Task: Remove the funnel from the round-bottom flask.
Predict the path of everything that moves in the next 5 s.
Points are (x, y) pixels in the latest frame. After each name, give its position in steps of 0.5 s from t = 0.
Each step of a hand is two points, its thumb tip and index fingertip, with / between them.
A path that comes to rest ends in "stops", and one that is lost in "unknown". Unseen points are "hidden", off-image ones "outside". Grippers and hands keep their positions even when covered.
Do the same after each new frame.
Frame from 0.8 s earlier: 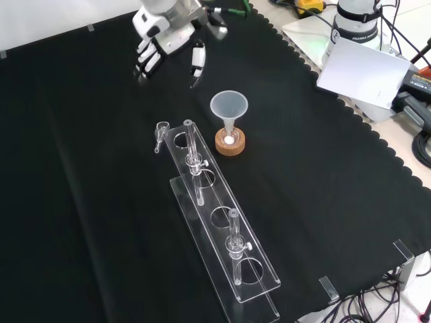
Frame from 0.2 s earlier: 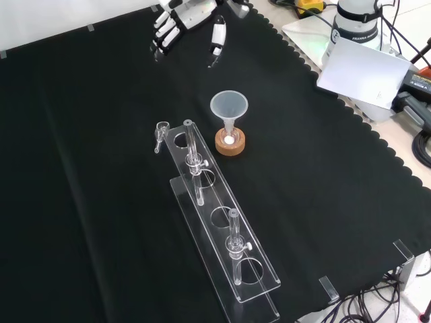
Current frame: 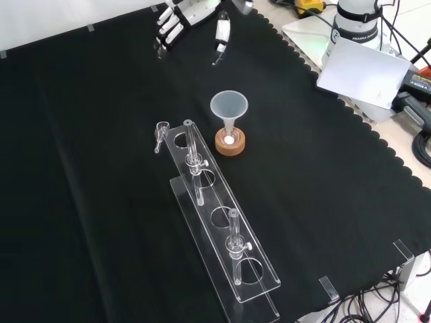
white five-fingered robot hand: (214, 65)/(162, 58) (247, 67)/(187, 65) (261, 77)/(198, 76) (268, 91)/(203, 93) (269, 101)/(205, 106) (266, 108)/(204, 114) (263, 112)/(203, 118) (262, 114)/(203, 120) (261, 115)/(204, 122) (258, 115)/(205, 121) (255, 113)/(208, 117)

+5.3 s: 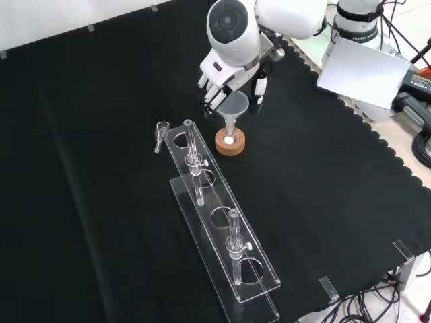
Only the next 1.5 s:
translucent plastic funnel: (231, 109) (232, 104) (233, 94) (236, 83)
white five-fingered robot hand: (255, 112)/(209, 114) (256, 107)/(209, 108) (257, 98)/(211, 100) (261, 88)/(215, 89)

